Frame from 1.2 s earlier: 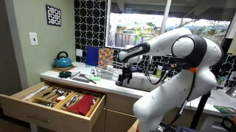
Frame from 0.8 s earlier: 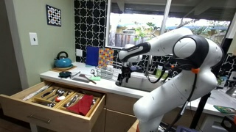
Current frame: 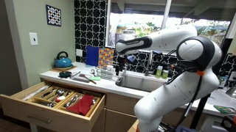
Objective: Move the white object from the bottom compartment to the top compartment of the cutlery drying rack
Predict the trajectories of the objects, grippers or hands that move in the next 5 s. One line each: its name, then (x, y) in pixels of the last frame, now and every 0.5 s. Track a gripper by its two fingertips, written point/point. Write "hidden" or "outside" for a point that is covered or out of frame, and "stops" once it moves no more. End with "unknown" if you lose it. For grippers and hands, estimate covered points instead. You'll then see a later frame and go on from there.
white object: (110, 69) (110, 69) (110, 69) (110, 69) (110, 69) (110, 68) (111, 67) (110, 64) (107, 64) (105, 66) (104, 67)
gripper: (121, 72)/(117, 75) (120, 68)/(115, 71) (116, 65)/(111, 67) (114, 65)/(108, 67) (112, 67)/(108, 68) (110, 66)/(110, 66) (110, 64)/(110, 64) (110, 60)/(109, 60) (107, 61)/(107, 61) (104, 62)/(104, 63) (103, 63)/(103, 63)

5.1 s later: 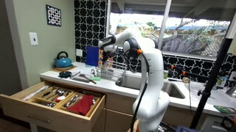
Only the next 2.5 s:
gripper: (103, 64)/(103, 64) (104, 66)/(104, 67) (104, 69)/(104, 69) (105, 65)/(102, 66) (109, 60)/(103, 61) (116, 61)/(108, 61)

